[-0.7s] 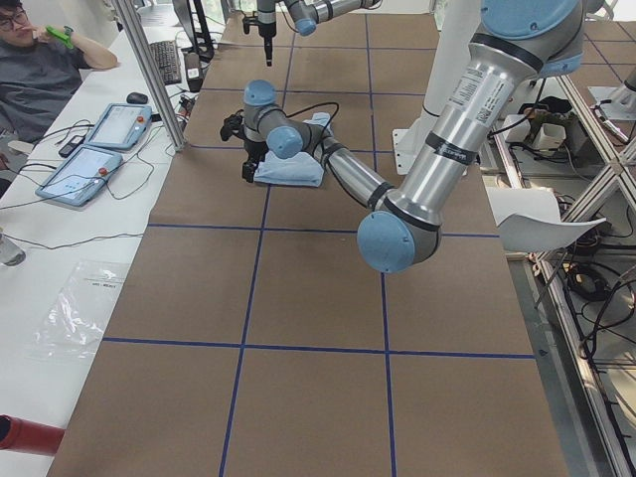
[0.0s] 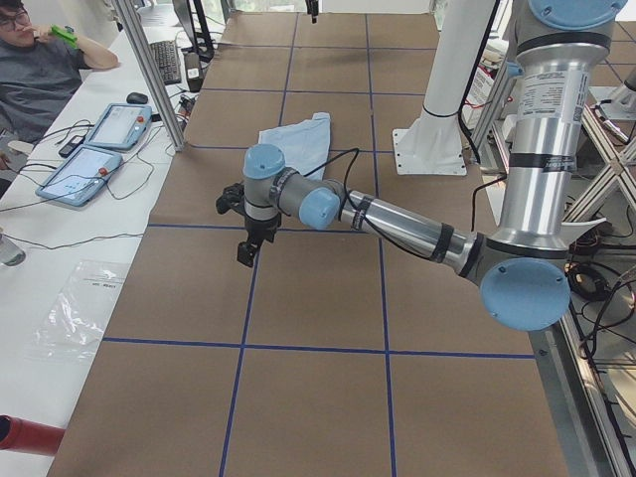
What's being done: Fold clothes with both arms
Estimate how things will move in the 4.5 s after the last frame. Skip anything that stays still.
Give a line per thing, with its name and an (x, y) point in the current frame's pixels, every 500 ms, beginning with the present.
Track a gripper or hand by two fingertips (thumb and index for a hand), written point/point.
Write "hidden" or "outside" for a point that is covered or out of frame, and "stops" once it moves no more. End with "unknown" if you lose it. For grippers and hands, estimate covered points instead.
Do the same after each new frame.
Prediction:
green-handled tool: (64, 35) (64, 34) (64, 34) (63, 34) (61, 34) (59, 36) (53, 40) (47, 45) (42, 54) (39, 60)
hand on the left: (8, 160)/(5, 168) (9, 160)/(5, 168) (9, 159)/(6, 167) (10, 159)/(6, 167) (10, 159)/(6, 167) (10, 154)/(6, 162) (11, 125)/(9, 132) (12, 96)/(11, 101) (28, 72)/(30, 80) (41, 62)/(46, 72)
hand on the right: (37, 37)/(24, 28) (37, 36)/(24, 28) (37, 36)/(24, 28) (37, 36)/(23, 28) (37, 36)/(23, 28) (37, 36)/(23, 28) (39, 32)/(29, 26) (41, 28)/(34, 24) (42, 34)/(38, 33) (43, 40)/(39, 43)
robot's left gripper: (249, 265)/(269, 243) (282, 325)/(294, 294) (297, 331)/(305, 297) stops
robot's right gripper: (314, 23)/(309, 15) (330, 12)/(329, 3) stops

